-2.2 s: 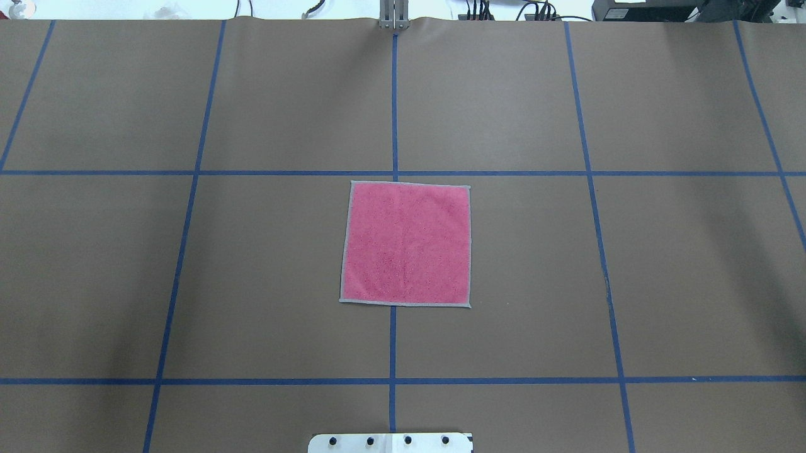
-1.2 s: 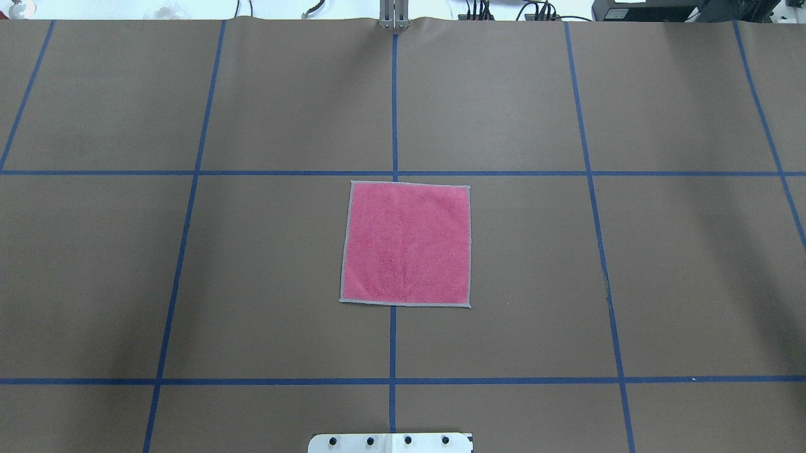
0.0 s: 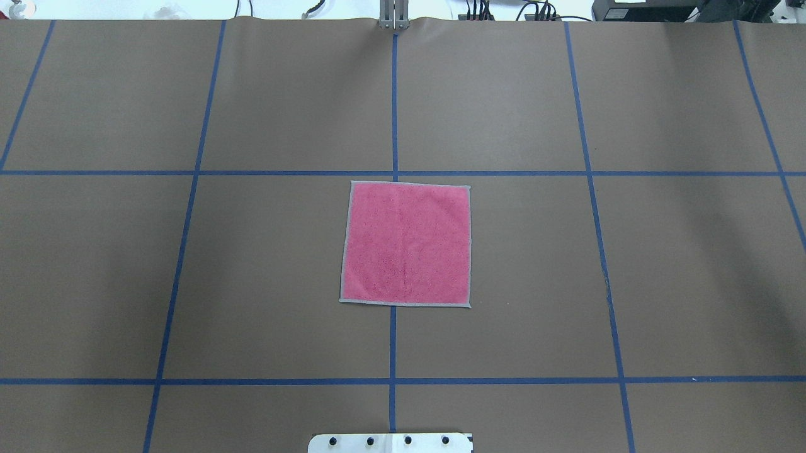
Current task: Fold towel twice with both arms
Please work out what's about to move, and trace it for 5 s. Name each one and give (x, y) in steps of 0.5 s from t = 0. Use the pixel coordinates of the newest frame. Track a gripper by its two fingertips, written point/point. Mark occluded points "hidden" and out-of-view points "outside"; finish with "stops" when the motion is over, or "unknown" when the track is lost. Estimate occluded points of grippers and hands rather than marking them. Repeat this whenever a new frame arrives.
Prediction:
robot's left gripper: outside outside/(34, 145) (116, 179)/(158, 178) (219, 220)/(260, 207) (288, 262)/(328, 244) (320, 272)/(357, 252) (333, 281)/(366, 264) (336, 287)/(369, 270) (341, 291)/(374, 275) (343, 293)/(375, 277) (349, 293)/(382, 277)
robot's right gripper: outside (761, 129)/outside (663, 153)/(713, 164) (588, 179)/(633, 202) (549, 198)/(589, 226) (534, 207)/(573, 235) stops

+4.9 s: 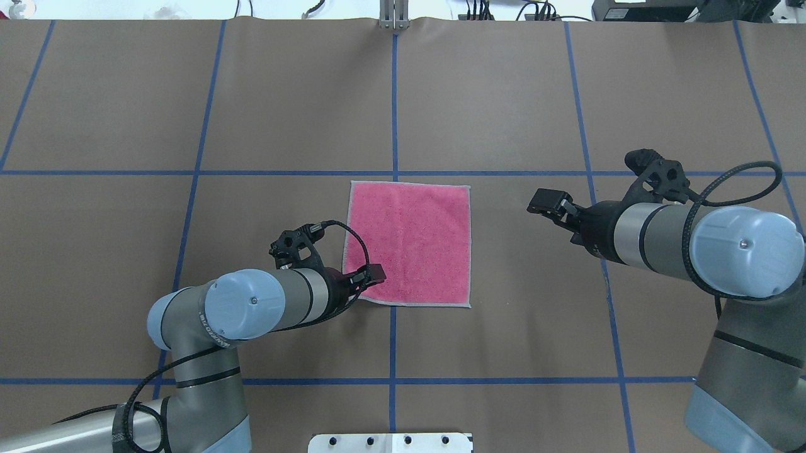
robot's left gripper: (348, 293)/(381, 277) (357, 292)/(390, 275) (361, 291)/(394, 274) (361, 289)/(387, 276) (358, 286)/(377, 278) (352, 286)/(369, 279) (361, 284)/(362, 283) stops
robot's right gripper: (532, 207)/(572, 235) (532, 207)/(572, 235) (532, 206)/(572, 235) (532, 206)/(572, 235) (532, 207)/(571, 236) (531, 208)/(571, 236) (530, 210)/(570, 238) (508, 224)/(547, 250) (476, 238)/(507, 265) (456, 259)/(481, 285) (456, 282)/(477, 305)

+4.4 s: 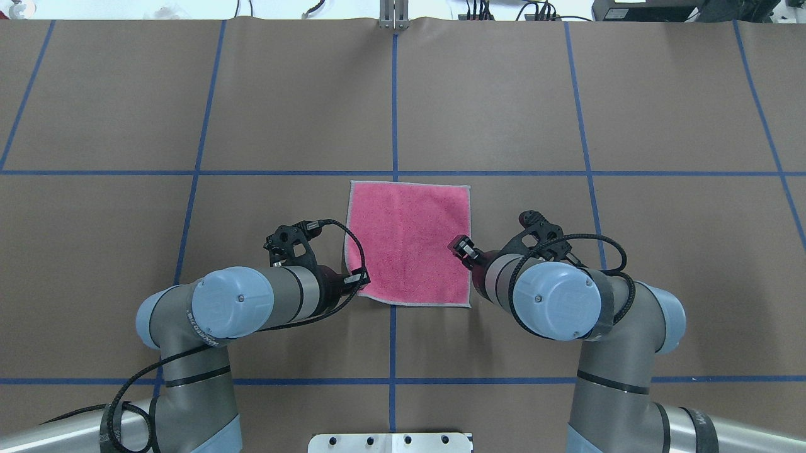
robot's right gripper: (459, 251)/(486, 278) (455, 277)/(477, 301) (458, 288)/(476, 307) (458, 291)/(477, 310) (459, 293)/(475, 309) (459, 294)/(470, 306) (460, 294)/(471, 305) (459, 290)/(477, 307) (458, 291)/(475, 307) (458, 292)/(471, 304) (460, 296)/(463, 298)

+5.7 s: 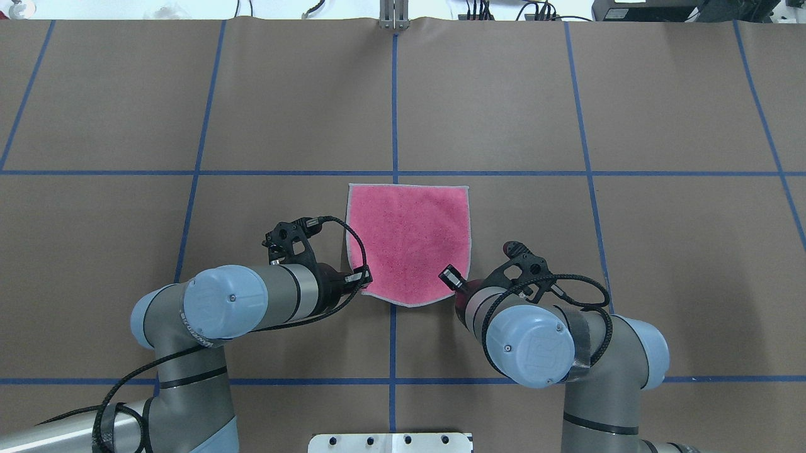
pink and grey towel: (408, 242) (407, 233) (407, 225) (407, 218) (407, 212) stops
robot's left gripper: (364, 281)/(365, 280) (360, 271)/(361, 270) (353, 251)/(354, 250) (360, 229)/(361, 229) (355, 213)/(356, 213) (358, 203)/(359, 203) (355, 197)/(356, 196) (339, 181)/(370, 167) (329, 183)/(371, 167) (323, 202)/(365, 191) (331, 223)/(365, 211)
robot's right gripper: (460, 287)/(460, 287) (463, 270)/(463, 270) (469, 251)/(469, 251) (462, 235)/(463, 235) (458, 221)/(458, 221) (463, 211)/(464, 211) (465, 206)/(465, 206) (443, 170)/(460, 188) (440, 150)/(477, 180) (483, 136)/(527, 157) (520, 128)/(567, 142)

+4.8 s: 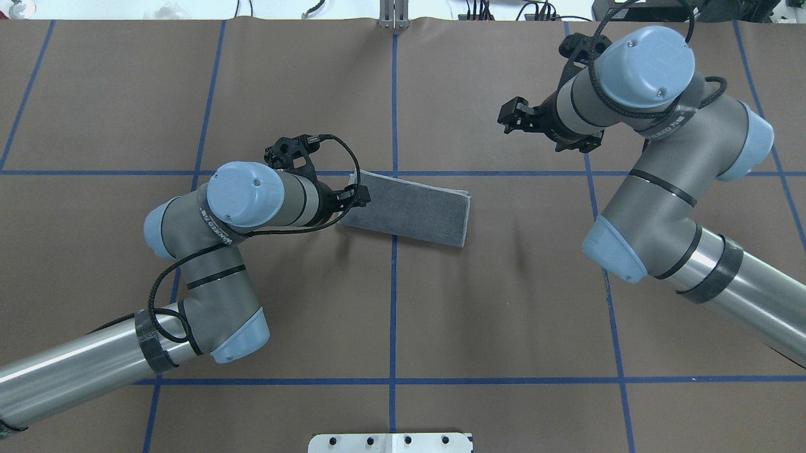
pink and grey towel: (404, 209) (404, 209) (405, 209) (405, 209) (405, 209) (405, 209) (388, 205) (334, 196) (274, 190) (275, 195) (292, 199)
robot's left gripper: (324, 214)/(364, 201) (337, 226)/(364, 215) (338, 222)/(361, 210) (335, 223)/(359, 209) (336, 222)/(357, 210) (341, 219)/(352, 213) (337, 206)/(337, 206) (275, 183)/(275, 183) (206, 175)/(206, 175) (226, 175)/(226, 175) (293, 191)/(293, 191)
robot's right gripper: (508, 130)/(555, 146) (522, 127)/(569, 141) (523, 127)/(571, 141) (524, 127)/(571, 141) (524, 127)/(571, 141) (525, 127)/(572, 141) (531, 130)/(579, 143) (573, 128)/(622, 135) (632, 125)/(683, 127) (641, 124)/(692, 125) (643, 122)/(694, 123)

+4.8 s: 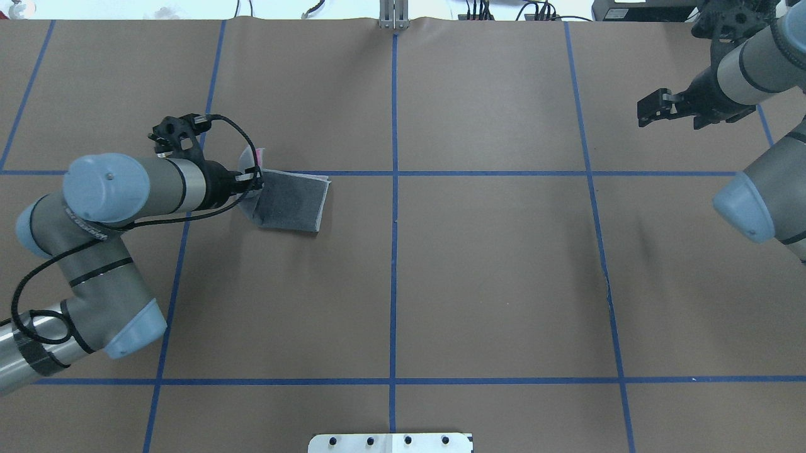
pink and grey towel: (286, 196) (298, 202) (310, 206) stops
robot's left gripper: (261, 184)/(262, 184) (316, 202)/(317, 202) (327, 210)/(328, 210) (300, 207)/(340, 202) (217, 169)/(267, 176) (48, 126)/(99, 148) outside outside outside stops
robot's right gripper: (642, 123)/(693, 124) (644, 121)/(695, 123) (644, 121)/(696, 123) (650, 119)/(701, 121) (722, 118)/(774, 115) outside outside outside outside stops

